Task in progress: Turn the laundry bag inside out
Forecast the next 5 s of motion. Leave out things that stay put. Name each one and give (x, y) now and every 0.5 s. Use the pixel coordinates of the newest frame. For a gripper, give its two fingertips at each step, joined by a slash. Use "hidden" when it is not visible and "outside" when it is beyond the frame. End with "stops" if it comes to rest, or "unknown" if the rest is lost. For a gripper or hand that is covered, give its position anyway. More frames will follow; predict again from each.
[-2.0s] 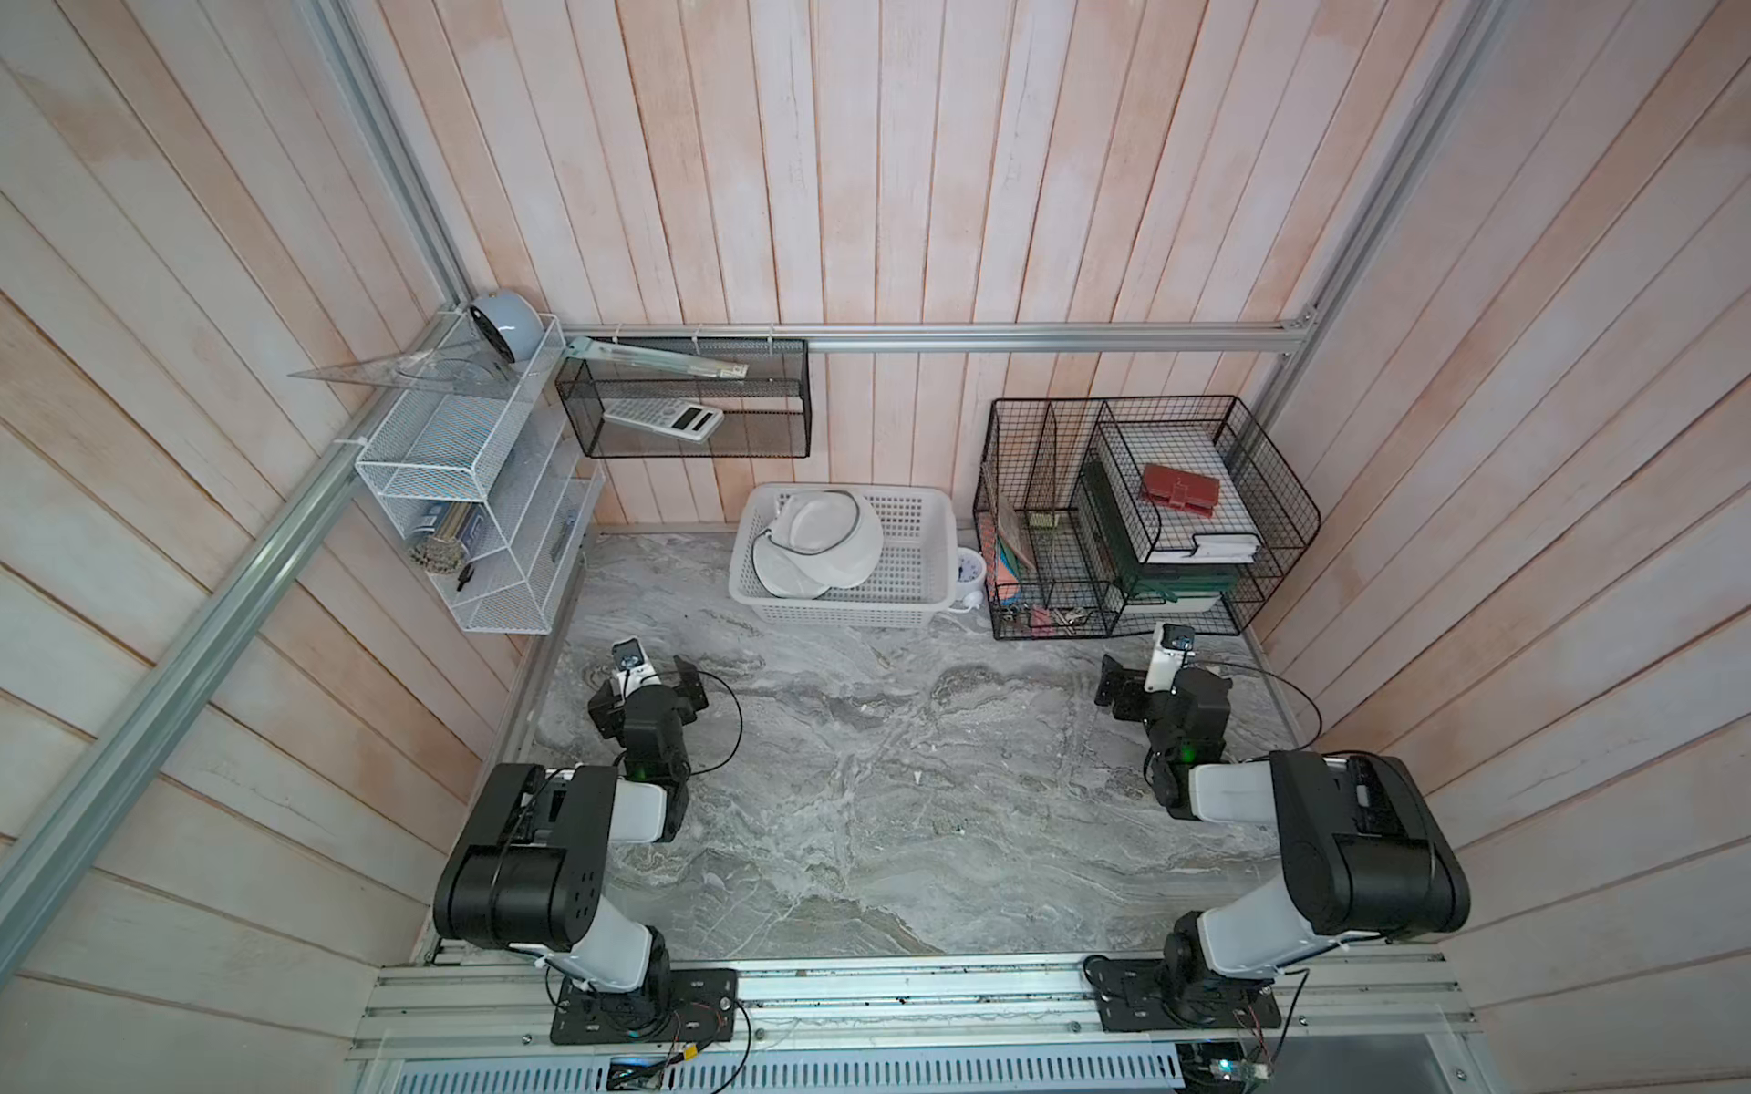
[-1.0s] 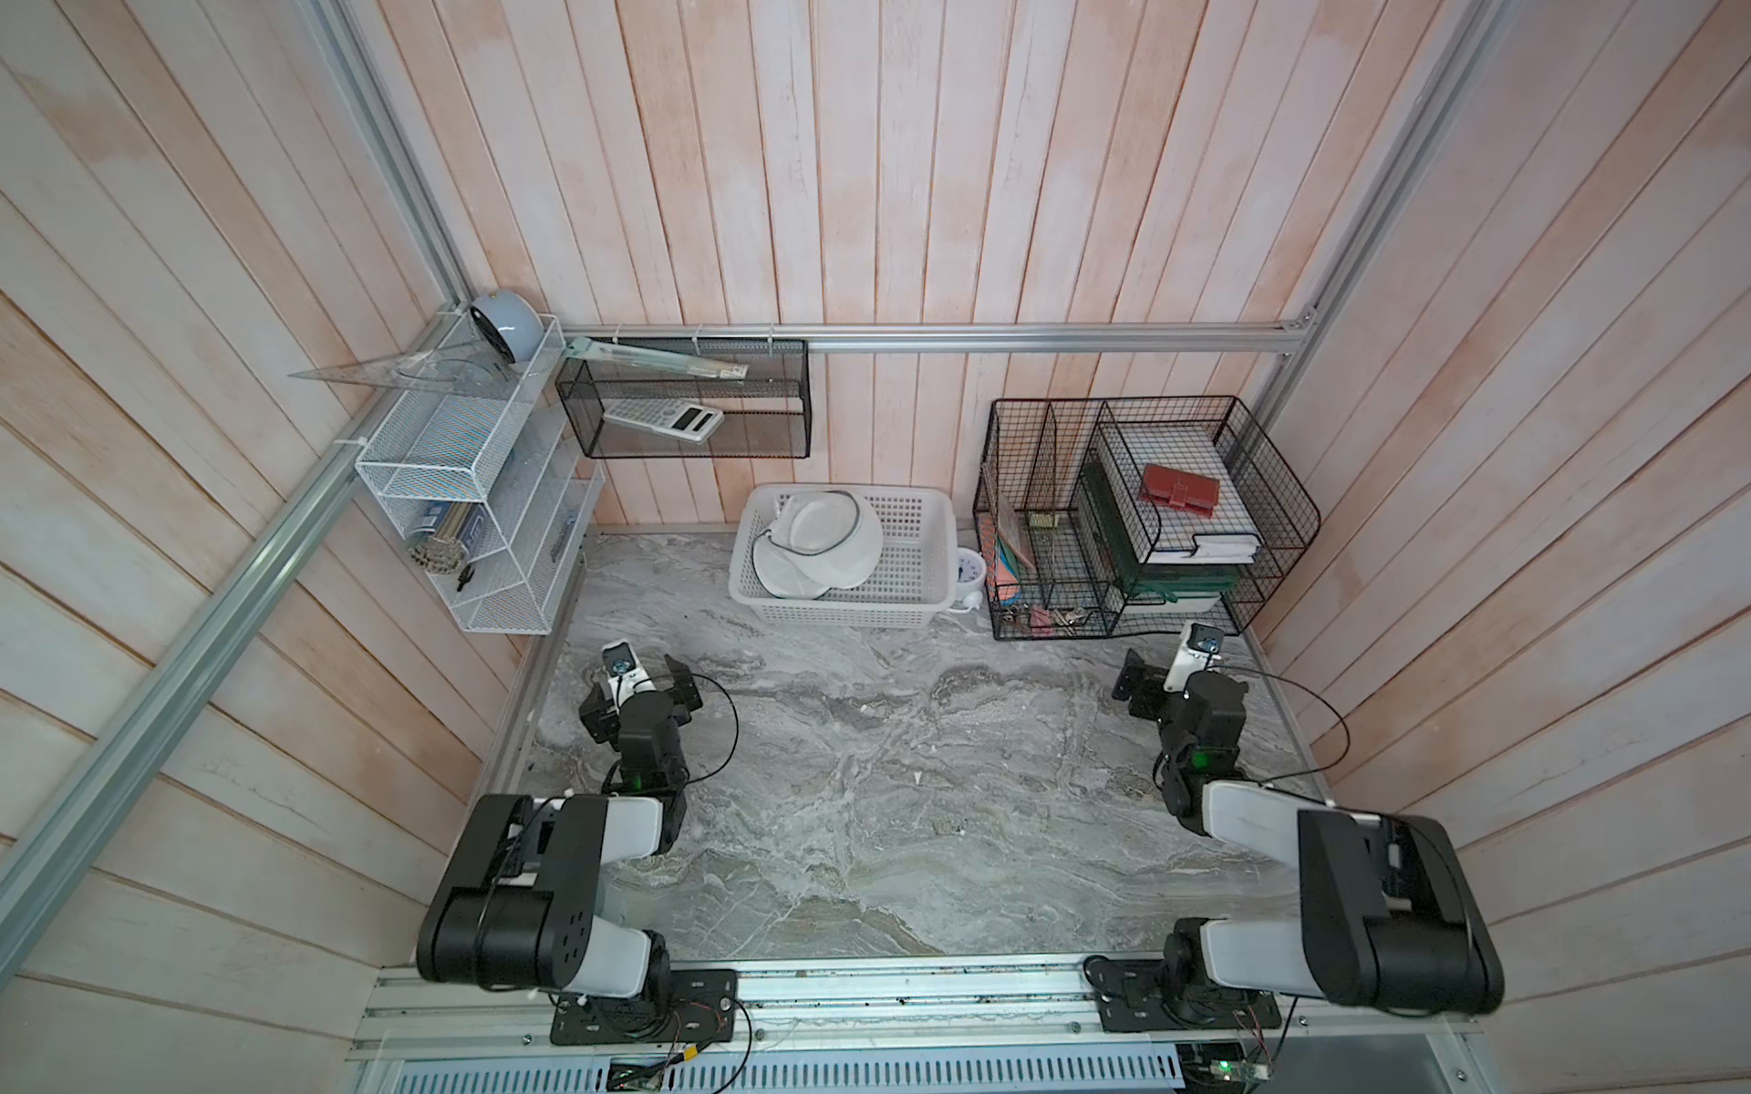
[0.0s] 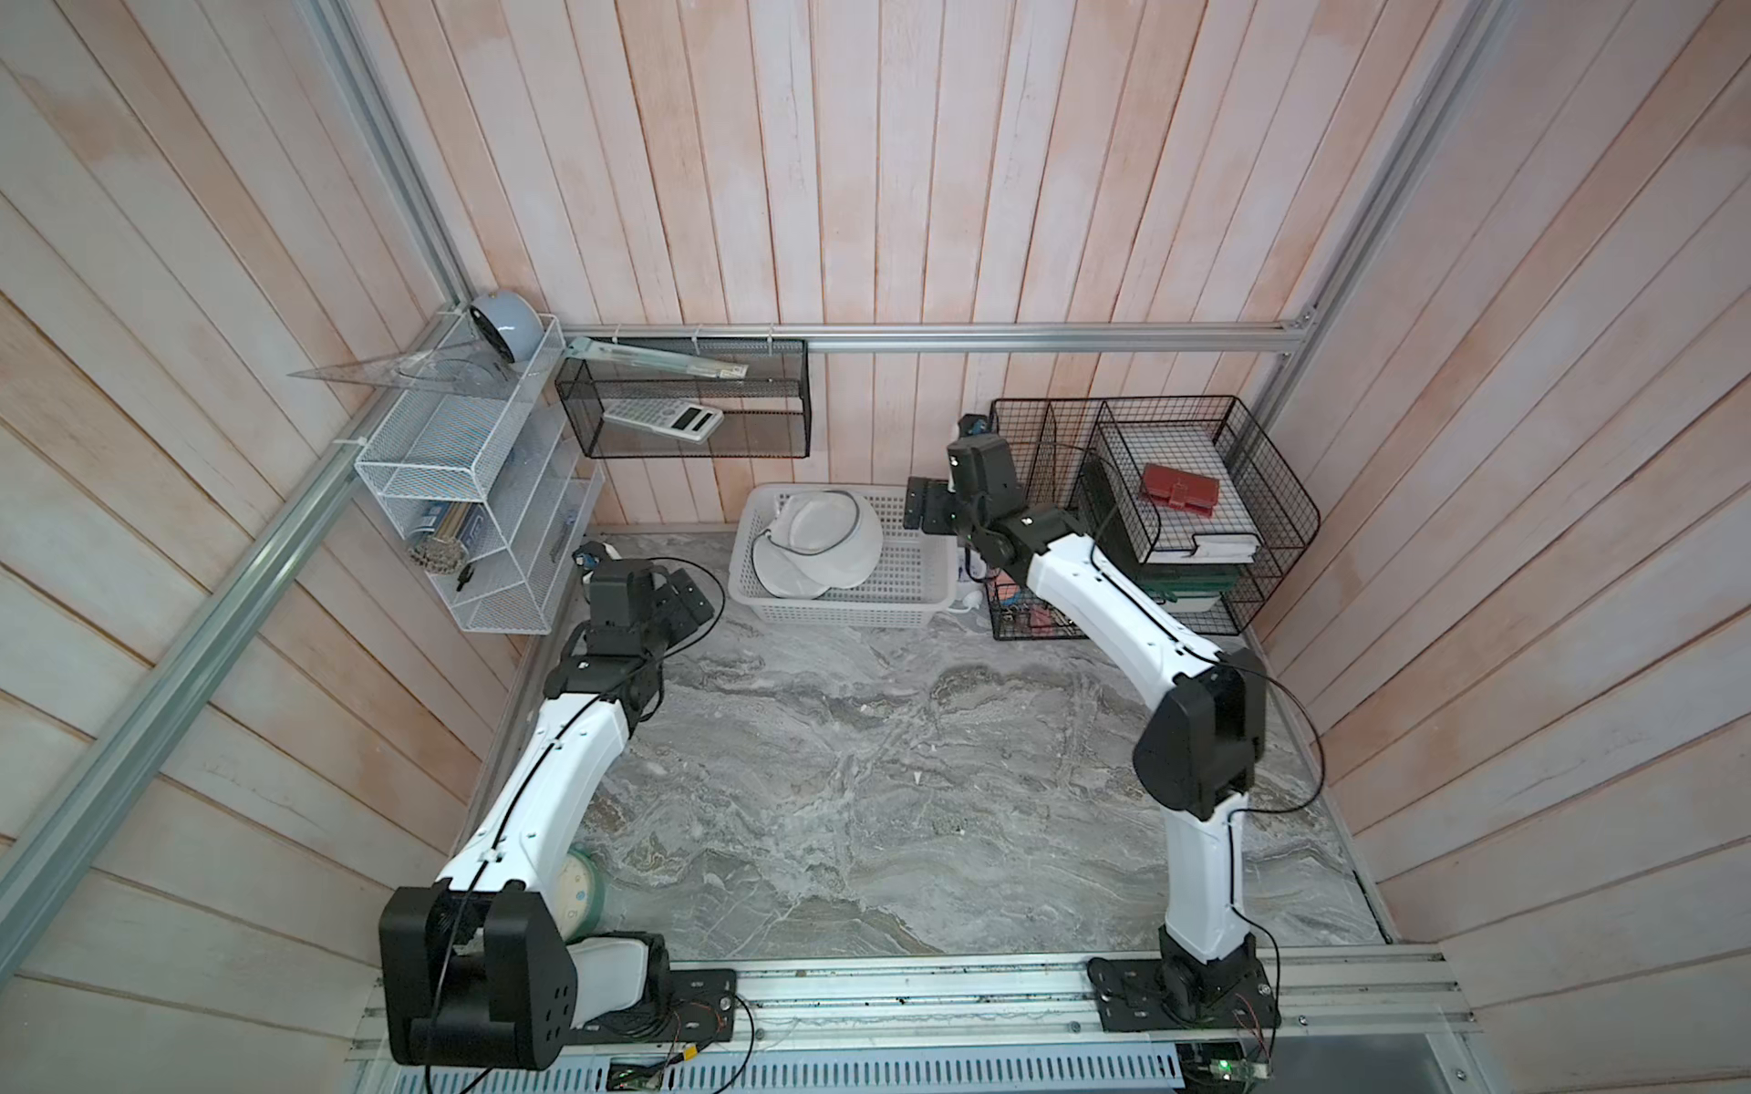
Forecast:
white mesh laundry bag: (818, 542) (818, 542) (818, 542) (857, 538) (917, 527) (900, 631) (922, 751) (918, 766) stops
robot's left gripper: (633, 624)/(691, 585) (653, 639)/(706, 596) (656, 650)/(710, 607) (658, 649)/(712, 606) (669, 630)/(724, 590) (675, 618)/(732, 580) (737, 663)/(792, 641) (826, 698)/(864, 695) (866, 726)/(894, 724) (856, 737)/(883, 732) (813, 736)/(838, 726)
robot's right gripper: (910, 493)/(972, 496) (850, 509)/(895, 510) (859, 525)/(879, 528) (880, 486)/(882, 487) (933, 472)/(935, 473) (928, 493)/(931, 493) (951, 658)/(953, 658) (974, 665)/(976, 666) (973, 700)/(1001, 701) (969, 714)/(1014, 703) (913, 751)/(939, 735)

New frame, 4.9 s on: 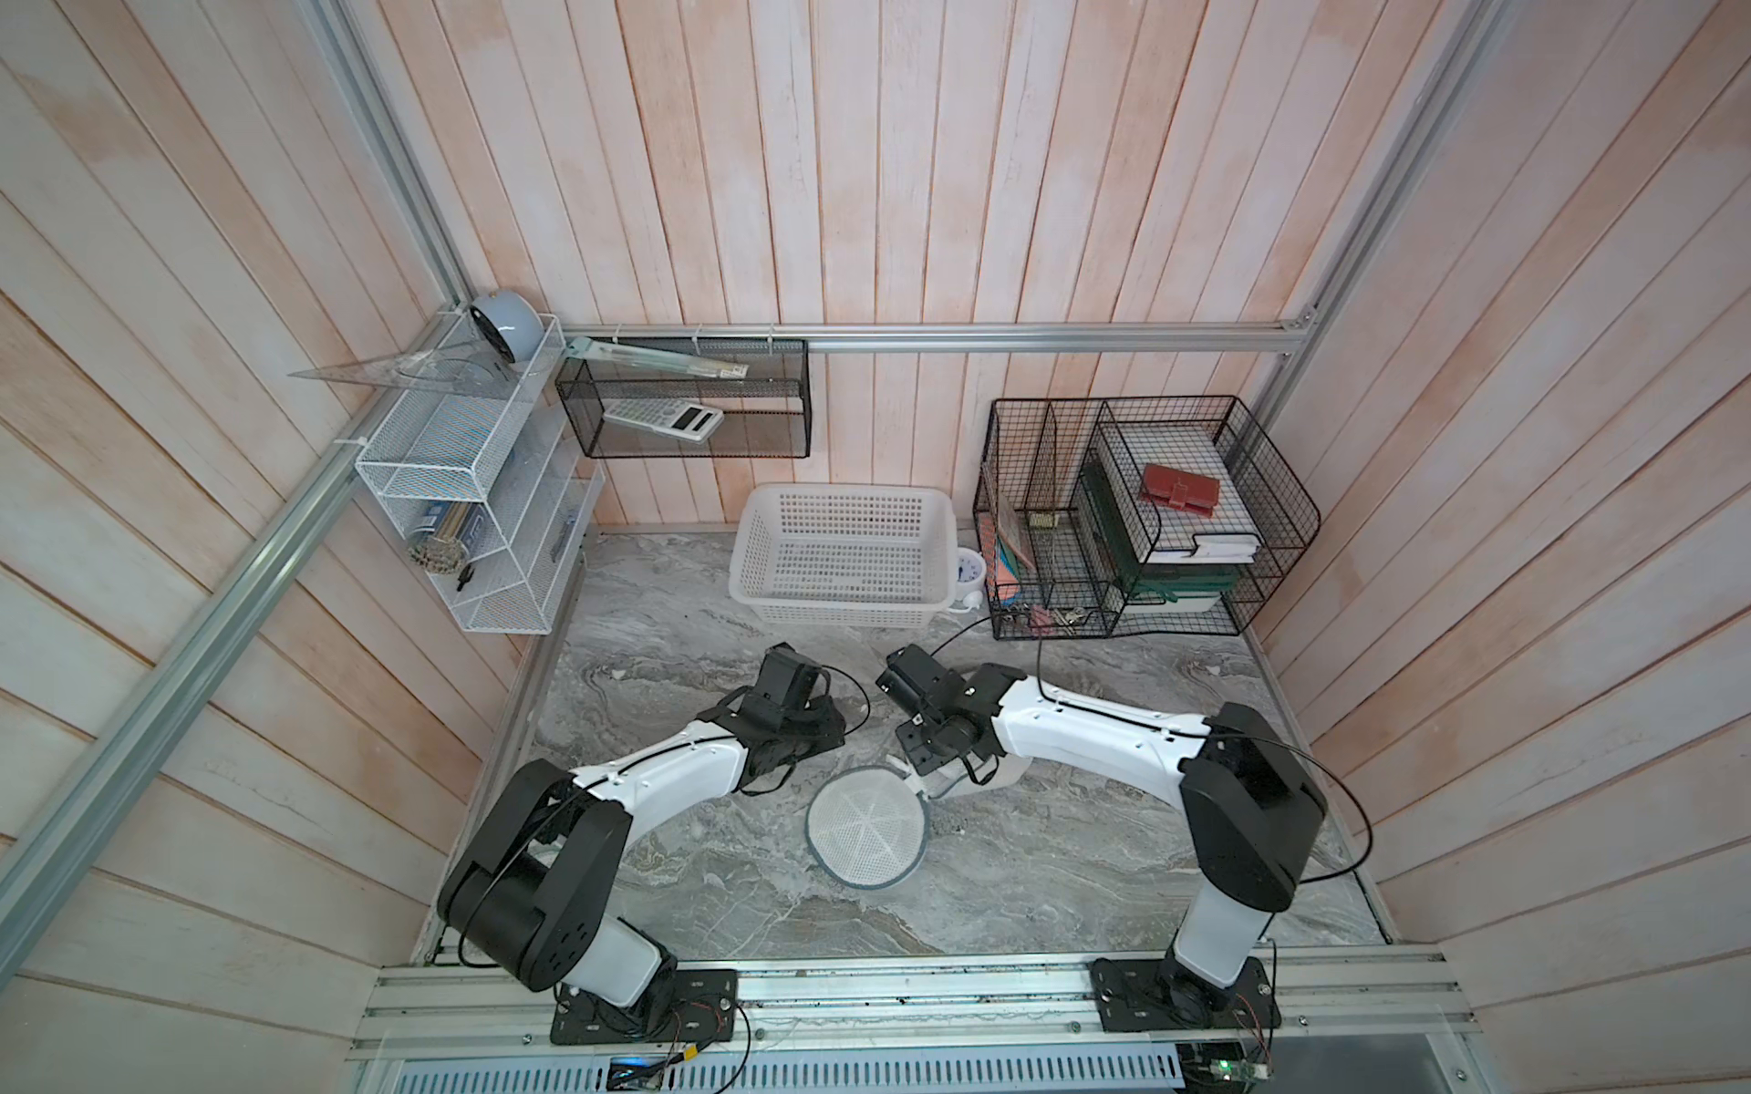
white mesh laundry bag: (916, 777) (916, 777) (915, 775) (905, 769) (895, 760) (881, 748) (875, 733) (866, 730) (854, 761) stops
robot's left gripper: (818, 732)/(843, 723) (798, 740)/(823, 728) (800, 741)/(827, 727) (858, 730)/(888, 714) (877, 716)/(904, 704) (886, 716)/(888, 715) (874, 695)/(876, 693) (845, 693)/(869, 675) (846, 678)/(877, 665) (874, 689)/(876, 688) (825, 690)/(850, 677)
robot's right gripper: (916, 747)/(944, 731) (919, 760)/(938, 747) (930, 750)/(931, 750) (916, 721)/(918, 720) (921, 718)/(922, 717) (914, 716)/(915, 715) (909, 703)/(911, 703) (909, 706)/(911, 705) (897, 727)/(898, 726) (897, 731)/(898, 730) (892, 717)/(893, 717)

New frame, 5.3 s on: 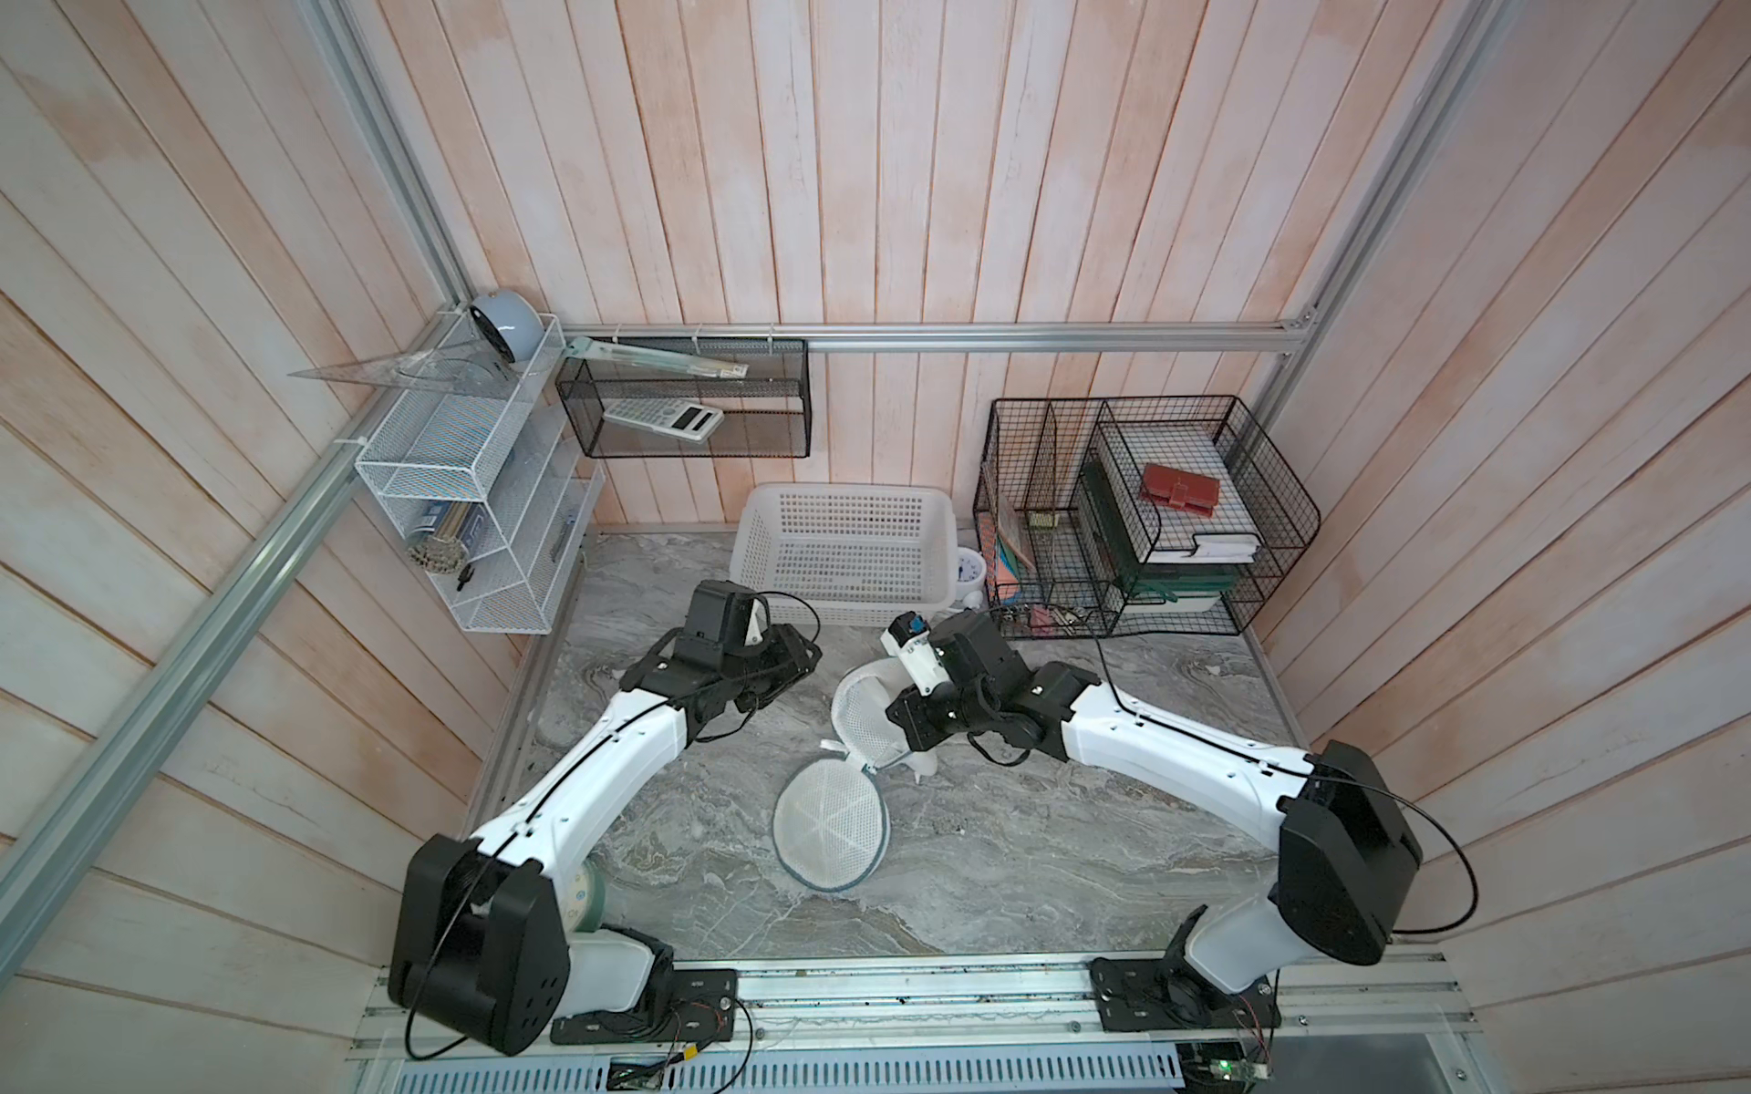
white mesh laundry bag: (856, 769) (849, 776) (843, 774) (839, 764) (835, 754) (835, 726) (836, 693) (845, 675) (840, 693) (813, 717) (809, 722)
robot's left gripper: (794, 672)/(820, 653) (830, 713)/(847, 686) (851, 714)/(868, 684) (866, 705)/(867, 703) (856, 685)/(857, 683) (851, 682)/(852, 680) (813, 648)/(814, 646) (831, 637)/(831, 635) (823, 694)/(825, 692) stops
robot's right gripper: (888, 715)/(889, 714) (870, 720)/(872, 719) (865, 727)/(866, 726) (861, 723)/(867, 718) (914, 685)/(946, 683) (890, 705)/(907, 711) (903, 714)/(904, 715) (924, 680)/(925, 680) (927, 671)/(942, 669) (918, 700)/(950, 673) (843, 703)/(862, 679)

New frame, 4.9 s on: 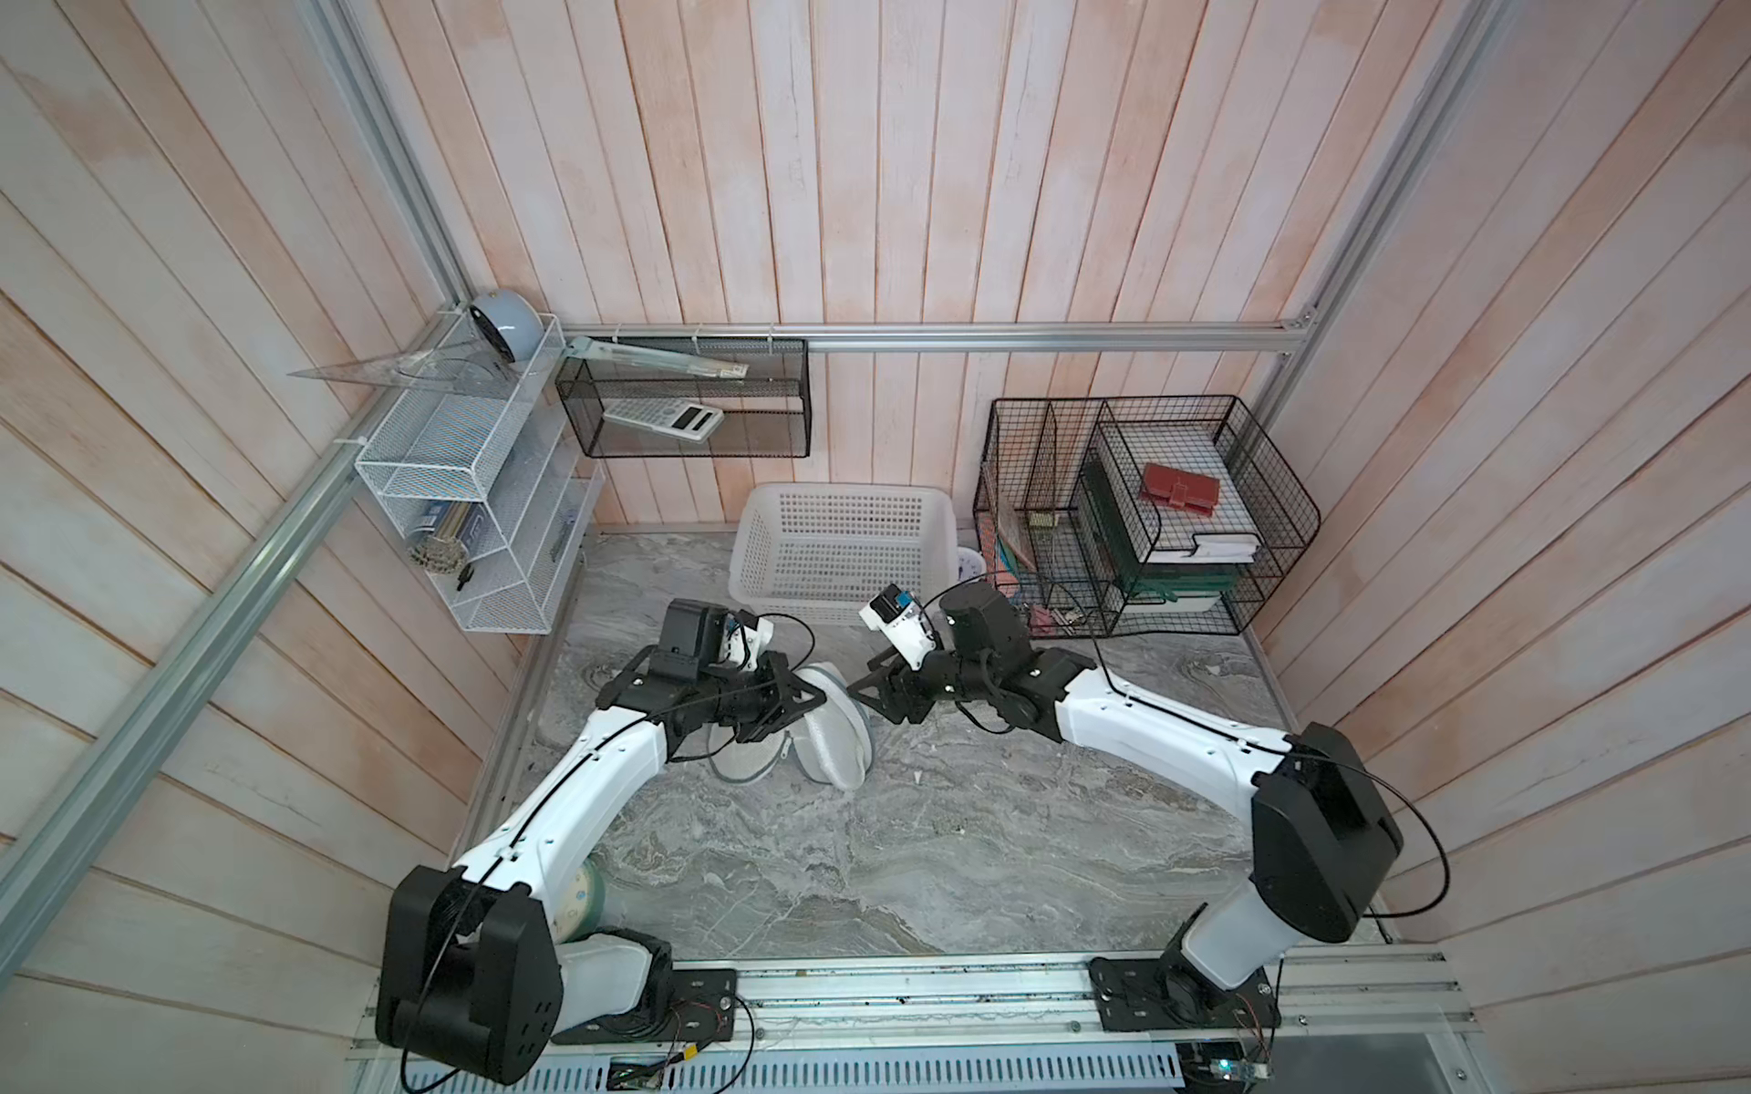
white mesh laundry bag: (807, 722) (816, 722) (833, 709) (831, 688) (838, 684) (847, 684) (863, 682) (878, 679) (889, 667) (899, 654) (903, 652)
robot's left gripper: (823, 701)/(824, 699) (824, 700)/(825, 698) (830, 692)/(831, 691) (812, 658)/(813, 657) (812, 662)/(813, 661) (822, 658)/(823, 657) (852, 648)/(853, 647) (856, 638)/(857, 636) (849, 639)/(855, 634) (848, 655)/(853, 648) (851, 632)/(851, 630)
robot's right gripper: (848, 693)/(868, 669) (844, 685)/(845, 685) (861, 647)/(861, 646) (907, 672)/(922, 672) (883, 663)/(904, 656) (873, 647)/(881, 643) (865, 638)/(869, 636) (881, 662)/(882, 663) (907, 623)/(907, 624) (905, 623)/(906, 625) (930, 642)/(930, 642)

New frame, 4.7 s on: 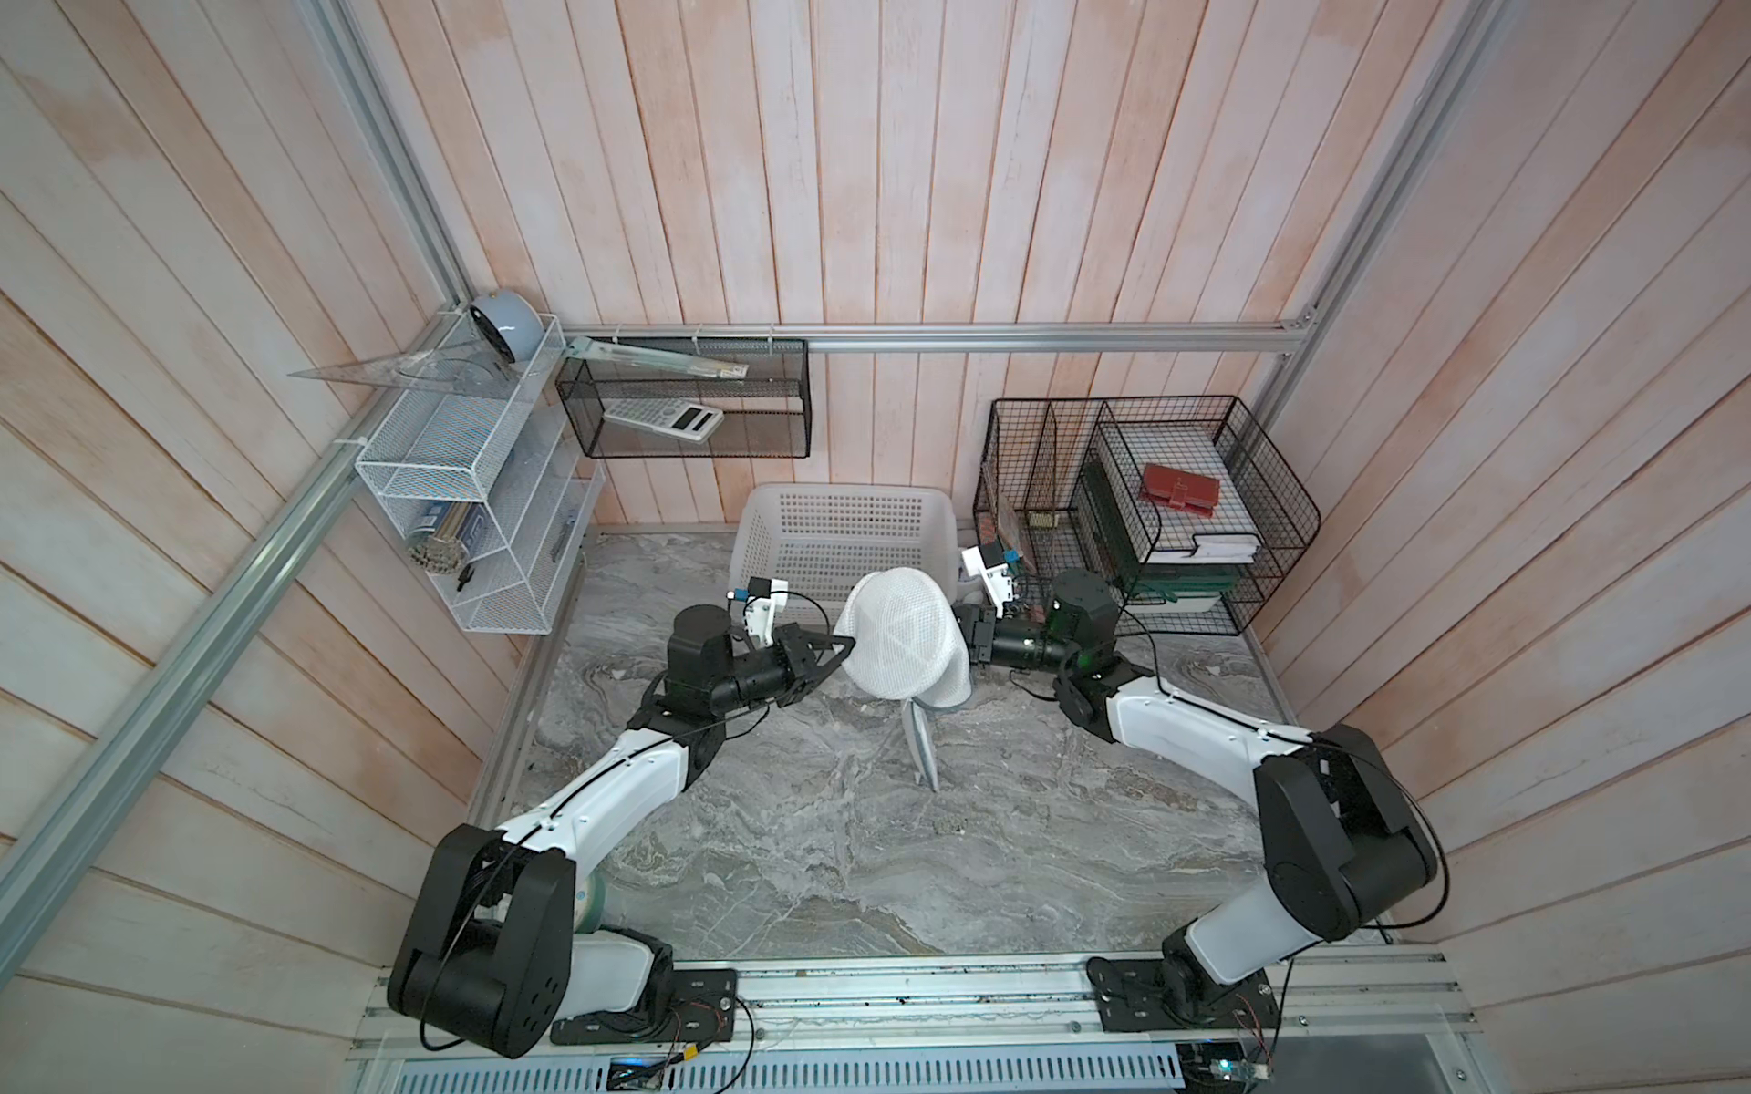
white mesh laundry bag: (903, 648) (903, 655) (911, 659) (982, 681) (947, 777) (947, 775) (947, 774) (960, 729) (948, 718) (919, 730) (890, 742)
robot's left gripper: (853, 646)/(854, 645) (838, 622)/(838, 621) (829, 646)/(839, 618) (785, 650)/(808, 612) (771, 668)/(804, 633) (836, 665)/(884, 653) (866, 710)/(921, 710) (856, 697)/(912, 692) (792, 671)/(841, 646) (725, 679)/(770, 644) (777, 693)/(820, 667)
robot's right gripper: (906, 628)/(910, 632) (944, 659)/(945, 659) (969, 641)/(970, 642) (936, 648)/(937, 647) (905, 734)/(939, 713) (1046, 740)/(1084, 748) (1053, 757)/(1070, 765) (1062, 701)/(1065, 702) (1008, 653)/(1011, 652) (884, 693)/(903, 676) (933, 702)/(964, 689)

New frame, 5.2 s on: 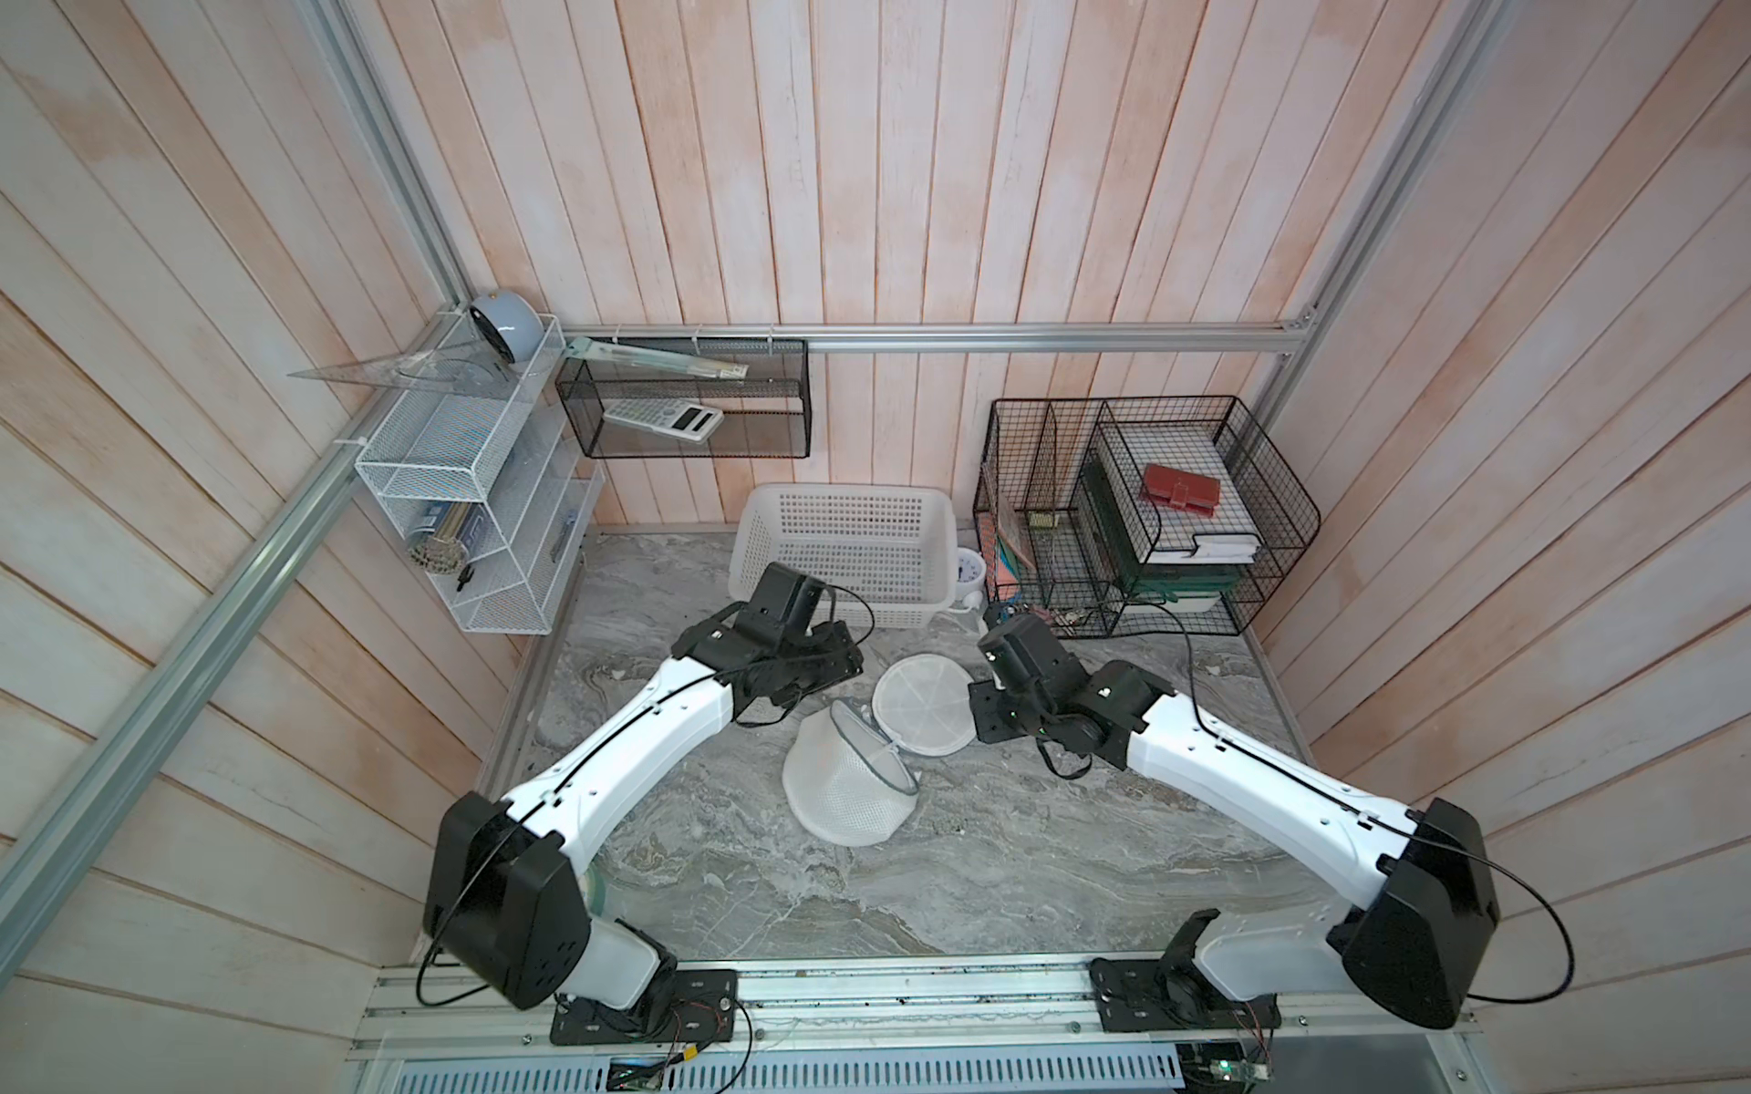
white mesh laundry bag: (878, 747) (878, 747) (878, 741) (876, 726) (875, 732) (893, 707) (899, 690) (905, 683) (900, 681) (900, 674) (920, 677)
robot's left gripper: (818, 677)/(860, 657) (822, 691)/(867, 681) (822, 693)/(867, 681) (842, 655)/(879, 614) (877, 652)/(903, 605) (906, 640)/(907, 637) (892, 641)/(893, 639) (887, 646)/(887, 645) (886, 651)/(886, 649) (863, 684)/(876, 646) (798, 662)/(838, 619)
robot's right gripper: (971, 705)/(1006, 697) (984, 709)/(1015, 720) (958, 700)/(965, 705) (948, 657)/(950, 657) (930, 664)/(933, 662) (914, 675)/(939, 649) (991, 619)/(1017, 614) (963, 671)/(980, 675) (936, 684)/(952, 690) (943, 660)/(945, 660) (946, 660)/(947, 659)

